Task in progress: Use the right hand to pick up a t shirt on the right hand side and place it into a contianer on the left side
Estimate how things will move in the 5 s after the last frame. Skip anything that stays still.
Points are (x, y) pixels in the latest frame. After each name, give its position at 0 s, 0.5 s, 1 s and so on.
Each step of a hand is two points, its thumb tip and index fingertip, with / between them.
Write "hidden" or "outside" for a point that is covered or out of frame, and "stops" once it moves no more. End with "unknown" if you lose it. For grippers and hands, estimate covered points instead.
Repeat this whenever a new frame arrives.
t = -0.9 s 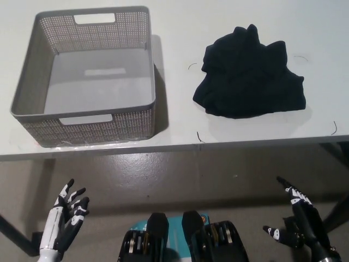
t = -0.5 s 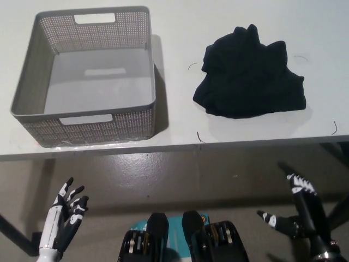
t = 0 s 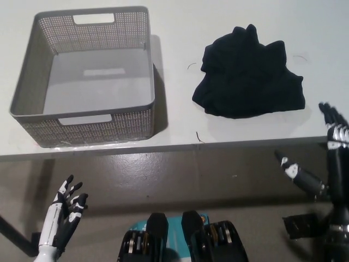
black t-shirt: (248, 78) (248, 78) (248, 78) (248, 78) (248, 78) (248, 77) (248, 77) (246, 77) (242, 75) (217, 33) (128, 19)
left robot hand: (87, 194)/(73, 175) (81, 187)/(69, 169) (83, 187)/(70, 168) (85, 187)/(70, 167) (85, 187)/(70, 166) (89, 182)/(76, 160) (93, 177)/(80, 155) (95, 175)/(82, 152) (96, 175)/(83, 152) (96, 176)/(83, 153) (100, 178)/(88, 155)
right robot hand: (275, 152)/(320, 104) (258, 72)/(296, 21) (259, 81)/(284, 34) (260, 106)/(283, 52) (259, 117)/(281, 64) (248, 113)/(266, 60) (242, 112)/(258, 63) (251, 108)/(266, 72) (256, 94)/(268, 66) (237, 22)/(253, 15) (159, 0)/(162, 0)

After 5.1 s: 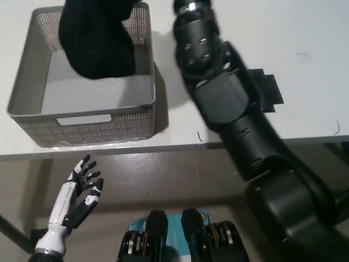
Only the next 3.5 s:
black t-shirt: (108, 19) (101, 60) (99, 76) (98, 82) (100, 84) (98, 86) (95, 88) (99, 87)
left robot hand: (101, 179)/(89, 155) (122, 186)/(111, 162) (128, 187)/(116, 162) (128, 189)/(116, 164) (128, 193)/(116, 169) (126, 195)/(113, 172) (115, 195)/(103, 173) (108, 197)/(96, 176)
right robot hand: (141, 0)/(141, 0) (106, 28)/(109, 3) (94, 45)/(104, 3) (94, 46)/(103, 6) (121, 30)/(137, 1) (193, 82)/(207, 31) (298, 195)/(323, 162) (284, 242)/(307, 201)

